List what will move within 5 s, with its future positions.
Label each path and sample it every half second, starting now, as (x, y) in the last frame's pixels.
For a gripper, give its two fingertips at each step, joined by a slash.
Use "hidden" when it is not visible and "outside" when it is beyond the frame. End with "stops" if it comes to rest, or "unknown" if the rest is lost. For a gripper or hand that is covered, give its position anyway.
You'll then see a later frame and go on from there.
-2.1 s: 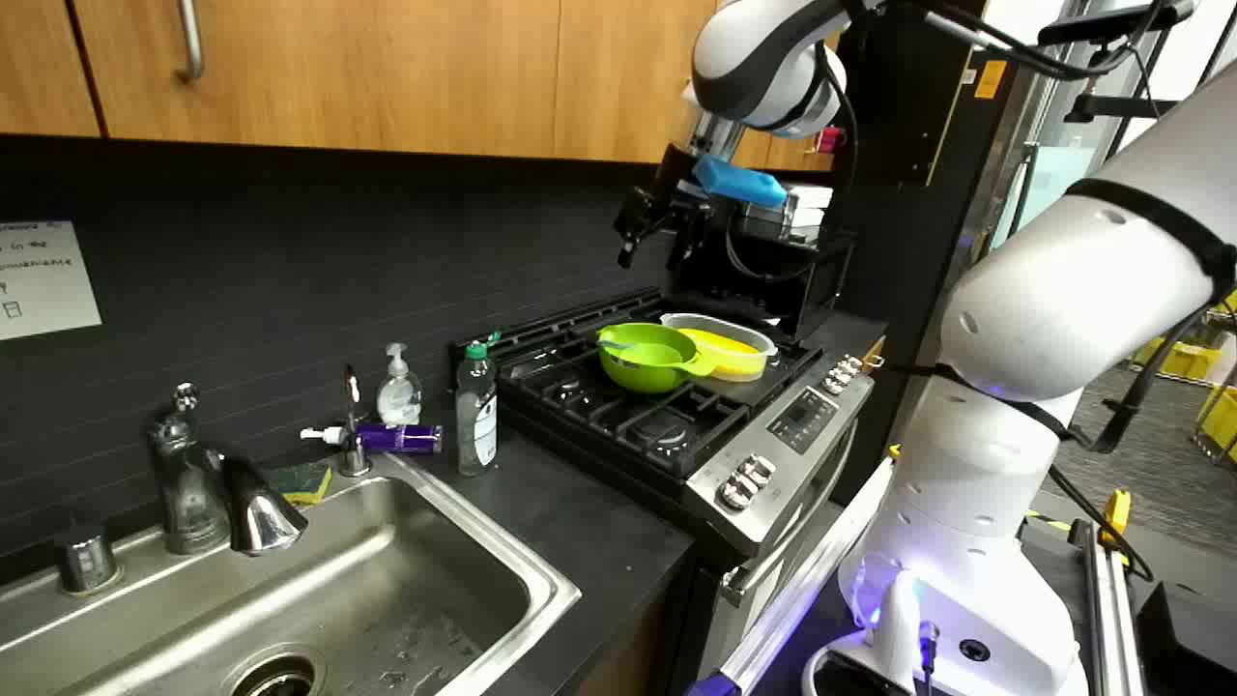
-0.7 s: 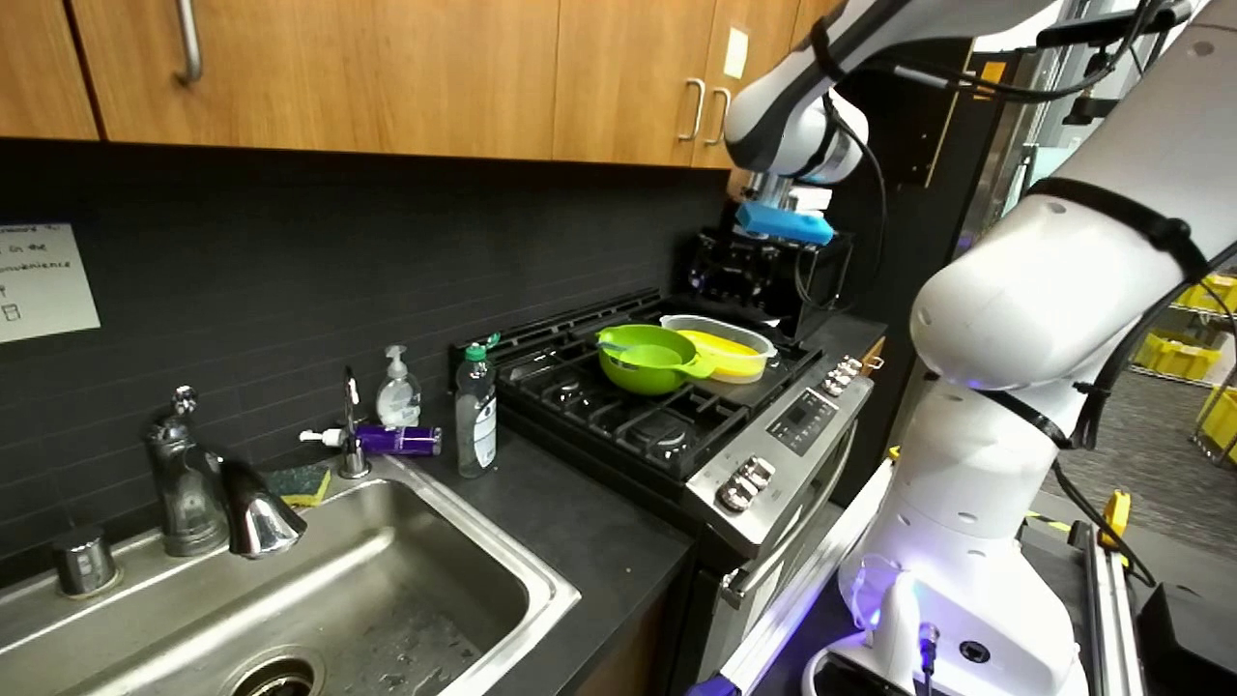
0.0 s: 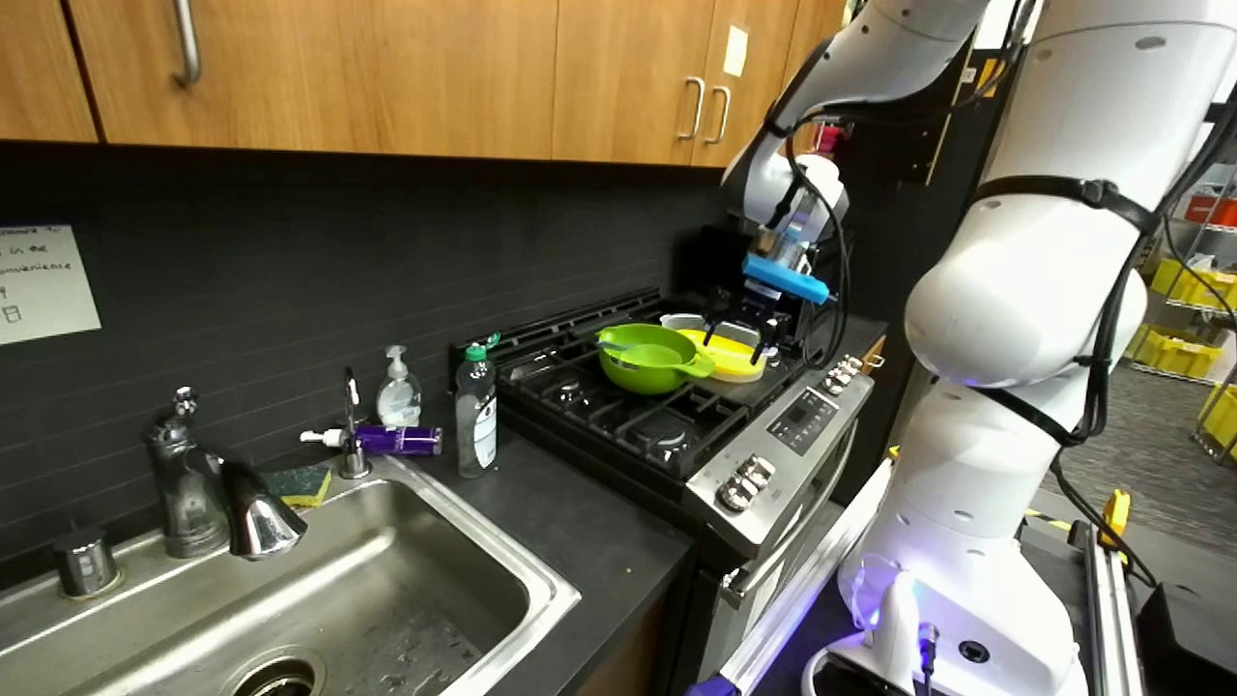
gripper: (751, 365)/(707, 348) (750, 382)/(710, 358) (752, 369)/(720, 339) (747, 370)/(718, 340) (749, 383)/(721, 353) (747, 370)/(727, 338) (772, 382)/(757, 352) (775, 388)/(763, 360) (773, 381)/(763, 359) (752, 368)/(750, 361) (745, 364)/(742, 359)

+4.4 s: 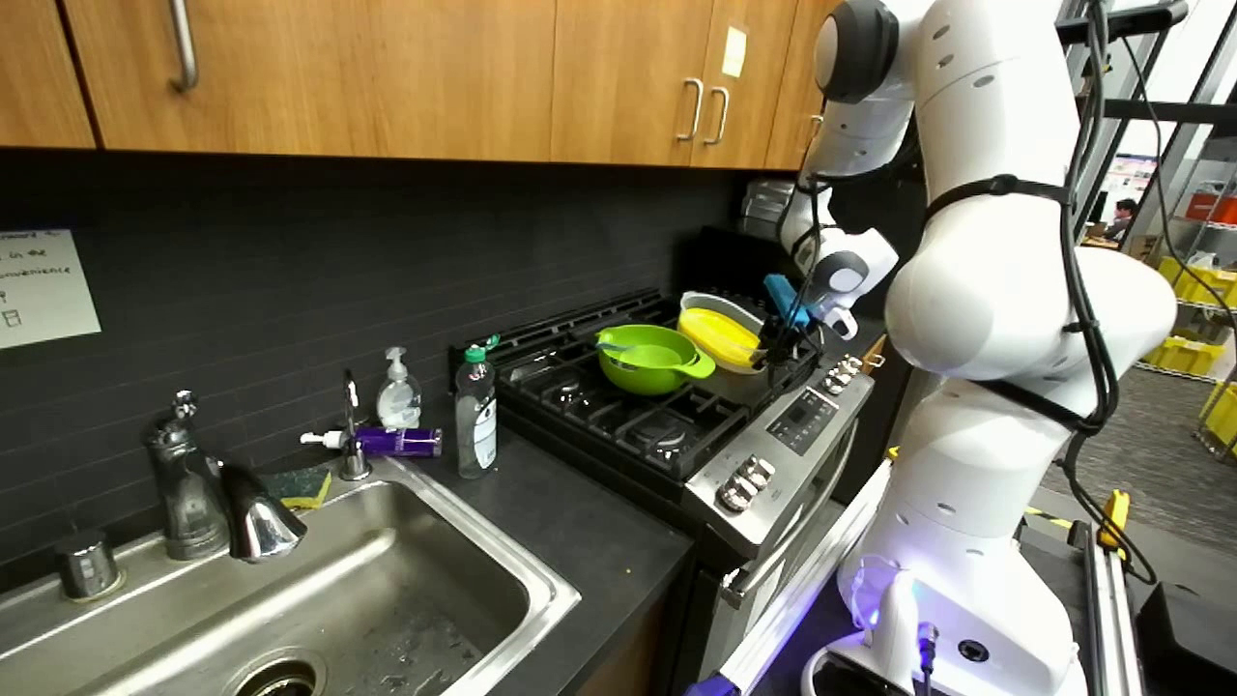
clear bowl with yellow strainer: (721, 334) (715, 329) (709, 324) (702, 320) (691, 317) (681, 319) (673, 324) (673, 321) (676, 307) (669, 306) (661, 300)
blue plastic utensil: (624, 350) (624, 350) (624, 350) (624, 350) (624, 350) (624, 354) (623, 372) (633, 380) (651, 361) stops
gripper: (756, 369)/(753, 362) (745, 365)/(743, 359) (745, 358)/(742, 353) (735, 350)/(731, 344) (732, 348)/(727, 342) (729, 346)/(723, 341) (728, 351)/(721, 347) (728, 336)/(720, 332) (728, 330)/(721, 325) (717, 324)/(711, 319) (710, 319)/(704, 314)

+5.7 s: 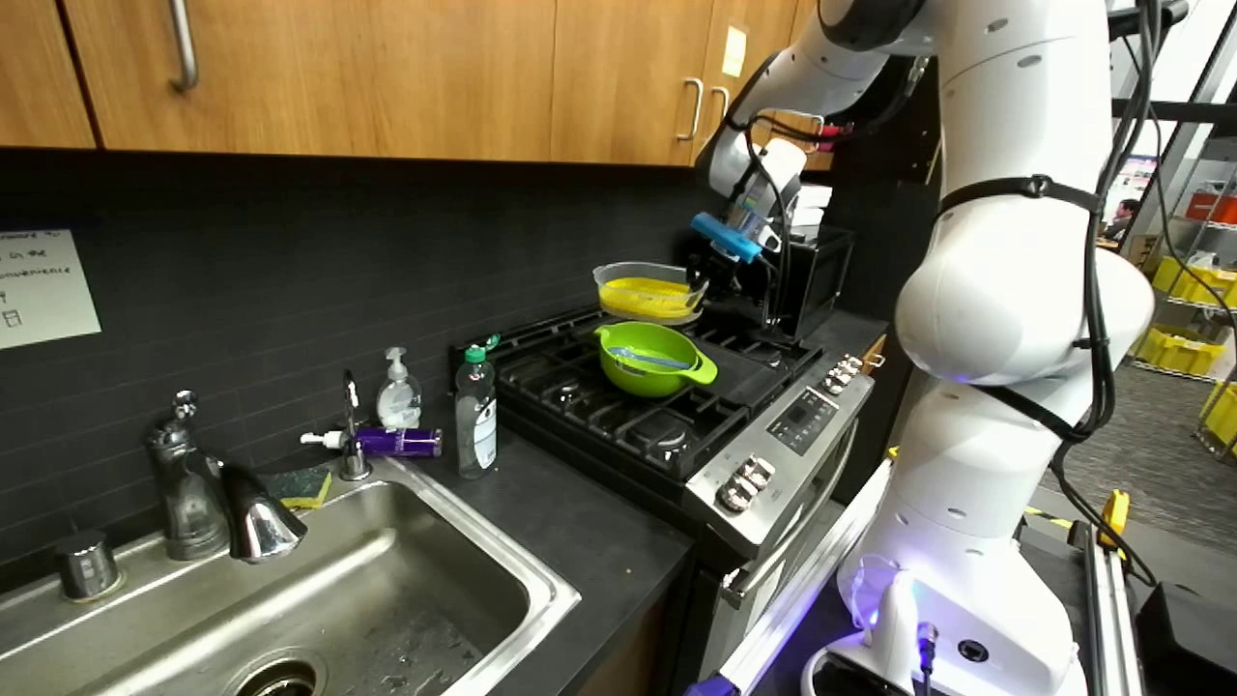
clear bowl with yellow strainer: (647, 294) (642, 290) (650, 313) (658, 333) stops
gripper: (696, 312)/(690, 308) (693, 309)/(686, 305) (689, 304)/(682, 299) (697, 302)/(675, 287) (708, 302)/(676, 280) (747, 319)/(722, 295) (756, 338)/(735, 315) (752, 327)/(739, 304) (764, 310)/(762, 288) (740, 291)/(750, 274) (740, 290)/(754, 276)

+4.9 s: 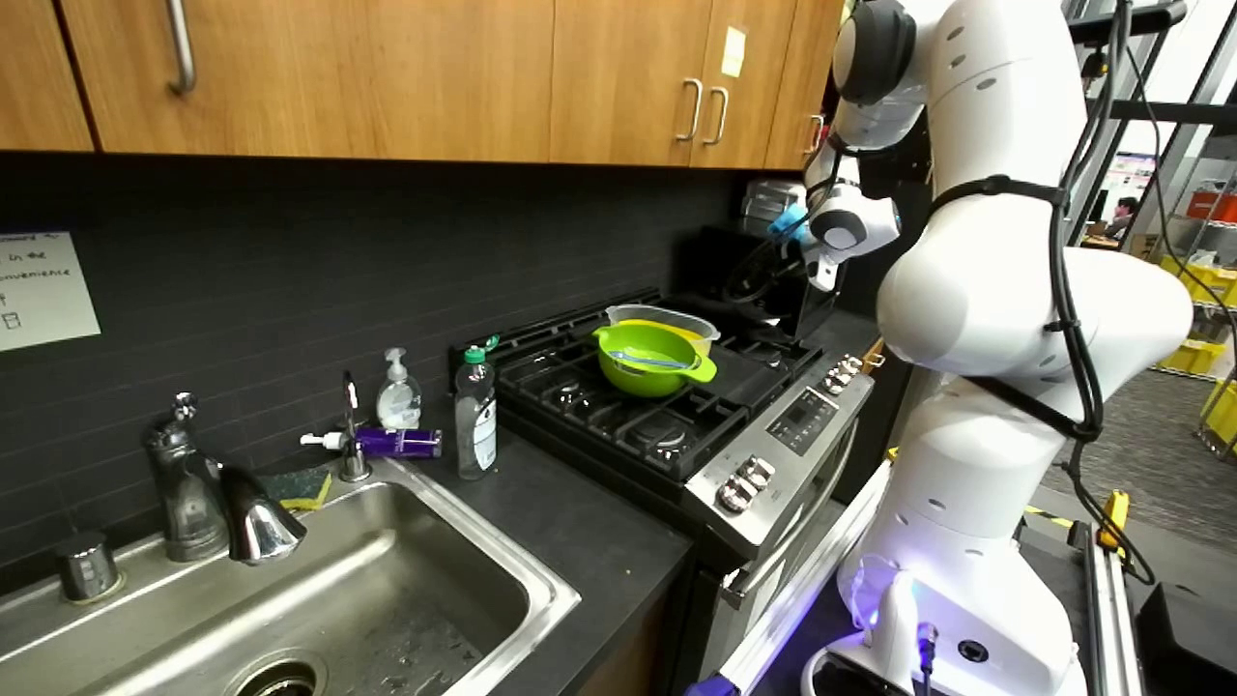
gripper: (738, 287)/(752, 272) (740, 293)/(754, 279) (744, 301)/(760, 289) (746, 303)/(766, 295) (743, 303)/(764, 298) (737, 304)/(759, 298) (726, 305)/(746, 300) (716, 311)/(735, 307) (719, 325)/(738, 323) (720, 326)/(732, 324) (724, 324)/(725, 324)

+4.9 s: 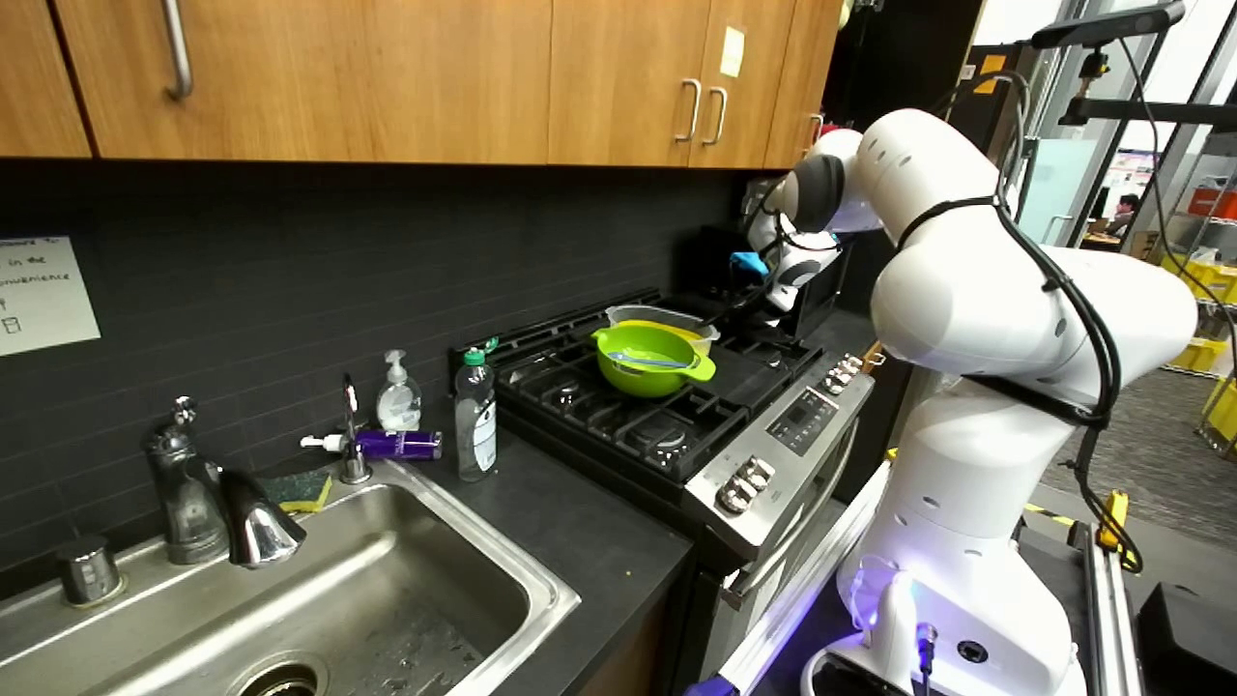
black cloth: (715, 311) (717, 311) (729, 309) (739, 309) (755, 306) (773, 303) (794, 300) (825, 295) (856, 290) (849, 276) (819, 269)
gripper: (723, 325)/(726, 324) (732, 321)/(733, 321) (761, 313)/(761, 313) (769, 305)/(770, 305) (786, 291)/(787, 291) (812, 275)/(812, 275) (824, 263)/(825, 263) (849, 250)/(849, 250) (875, 236)/(876, 236) (866, 212)/(867, 212) (827, 201)/(828, 200)

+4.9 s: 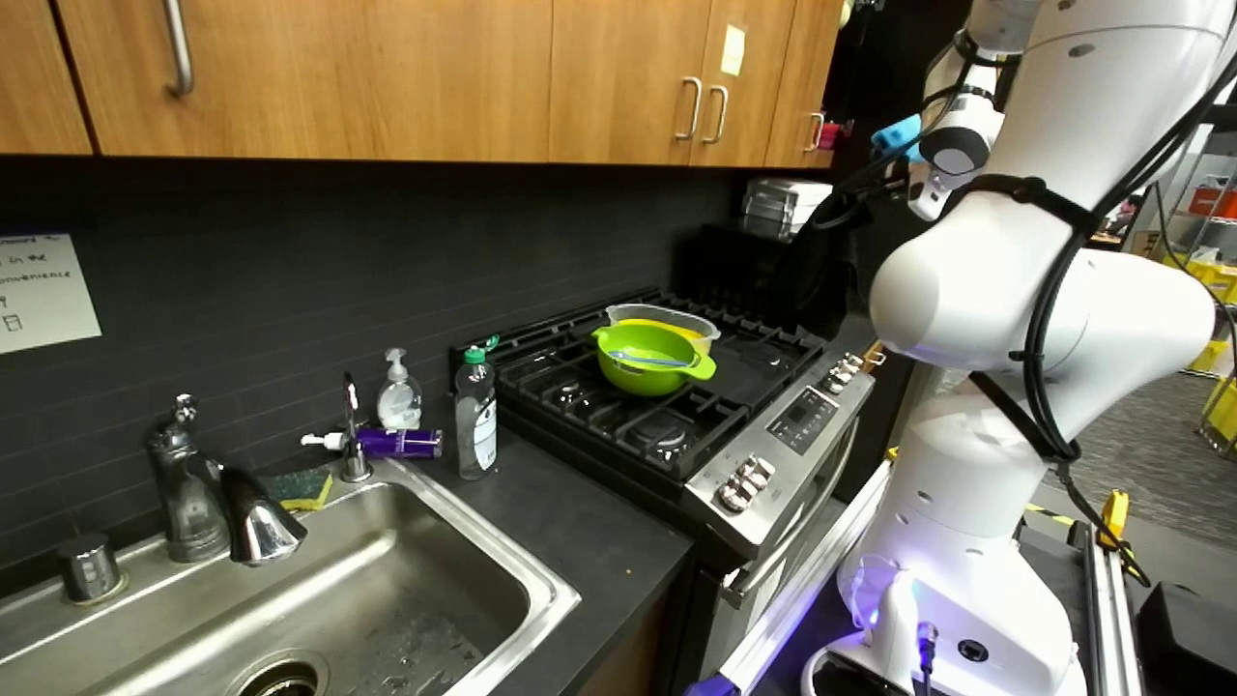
black cloth: (823, 269) (805, 271) (793, 273) (783, 275) (782, 287) (787, 294) (790, 295) (792, 296) (788, 304) (788, 319) (790, 326)
gripper: (836, 202)/(836, 202) (811, 203)/(812, 202) (796, 207)/(796, 206) (794, 214)/(795, 213) (790, 225)/(791, 224) (799, 236)/(799, 235) (807, 239)/(807, 238) (805, 231)/(805, 229) (798, 238)/(798, 237) (799, 257)/(794, 240) (801, 260)/(794, 237)

